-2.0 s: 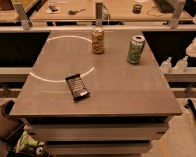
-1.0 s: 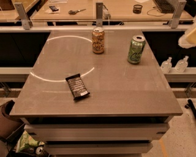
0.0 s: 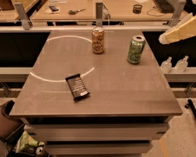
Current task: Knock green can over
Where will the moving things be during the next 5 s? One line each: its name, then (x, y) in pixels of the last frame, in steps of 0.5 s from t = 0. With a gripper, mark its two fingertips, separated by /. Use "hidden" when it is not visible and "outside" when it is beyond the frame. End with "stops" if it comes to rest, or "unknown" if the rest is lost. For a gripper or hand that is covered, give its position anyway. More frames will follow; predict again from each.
robot gripper: (161, 40)/(194, 3) (156, 40)/(188, 5) (155, 40)/(186, 7) (152, 40)/(182, 14) (149, 44)/(176, 20) (146, 48)/(171, 26) (143, 52)/(166, 32) (139, 54)/(161, 35) (136, 55)/(158, 37) (134, 55)/(154, 38) (131, 54)/(148, 40)

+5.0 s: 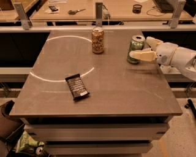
green soda can: (136, 50) (136, 49) (136, 48) (136, 47) (138, 45) (144, 41) (147, 41) (144, 48) (139, 55) (133, 60) (128, 63)
robot gripper: (131, 54)/(148, 40) (132, 49)/(139, 42) (132, 48)/(137, 42) (132, 48)/(137, 41) (134, 46)/(139, 38) (139, 42)/(143, 34) (141, 42)/(145, 34) (137, 49)/(141, 41) (132, 57)/(135, 48) (126, 64)/(129, 54) (121, 68)/(123, 58)

